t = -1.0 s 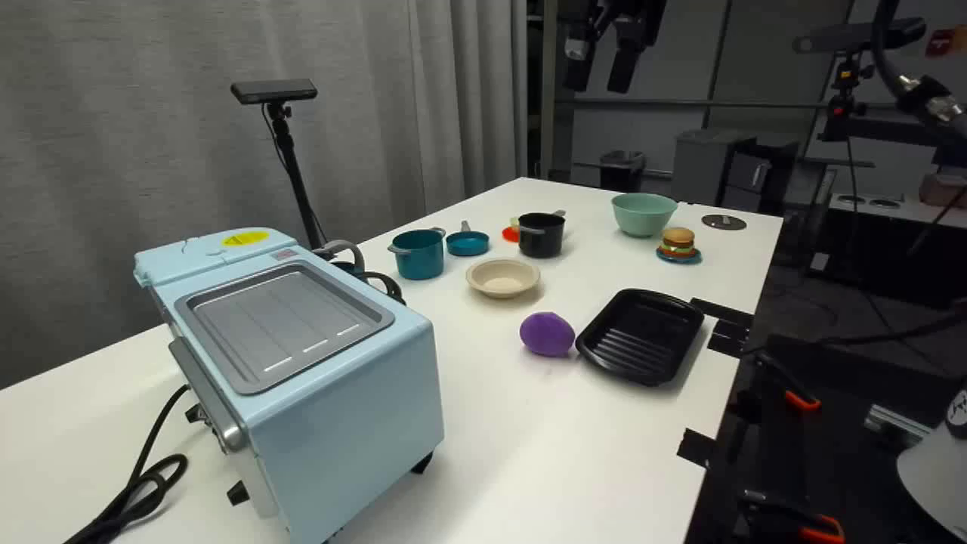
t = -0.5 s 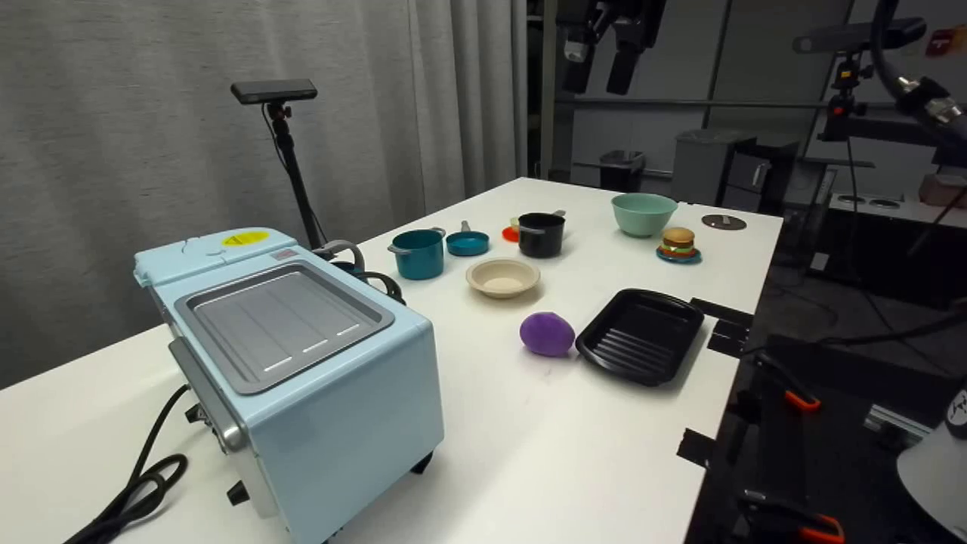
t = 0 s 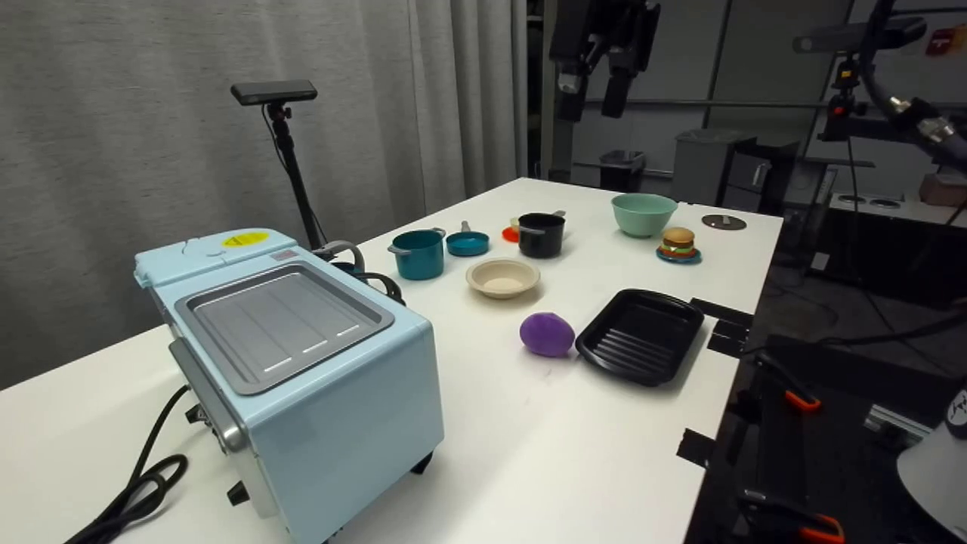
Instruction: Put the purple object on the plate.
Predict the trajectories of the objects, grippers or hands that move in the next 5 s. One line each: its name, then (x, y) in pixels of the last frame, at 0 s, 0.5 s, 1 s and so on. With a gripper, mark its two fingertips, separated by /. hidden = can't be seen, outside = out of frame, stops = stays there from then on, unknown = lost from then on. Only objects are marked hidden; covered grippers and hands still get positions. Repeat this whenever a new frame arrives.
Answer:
purple egg-shaped toy: (547, 334) (547, 334) (547, 334) (535, 326) (523, 318) (518, 302) (517, 282) (515, 262) (512, 269) (506, 272) (503, 272)
robot gripper: (568, 119)/(610, 116) (532, 268)/(569, 239) (550, 322)/(582, 286) (539, 324)/(560, 294) (529, 327)/(539, 302) (522, 315)/(530, 294) (518, 293)/(529, 276) (514, 270)/(529, 258) (509, 278)/(526, 265) (493, 275)/(519, 258) (477, 255)/(514, 236)

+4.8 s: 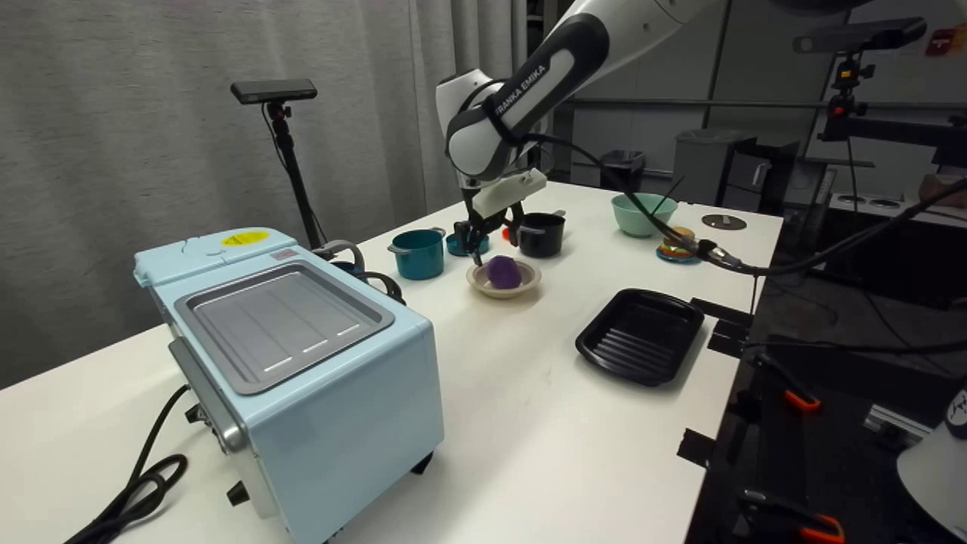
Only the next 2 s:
robot gripper: (479, 264)/(515, 245) (475, 240)/(513, 222) (471, 222)/(511, 206) stops

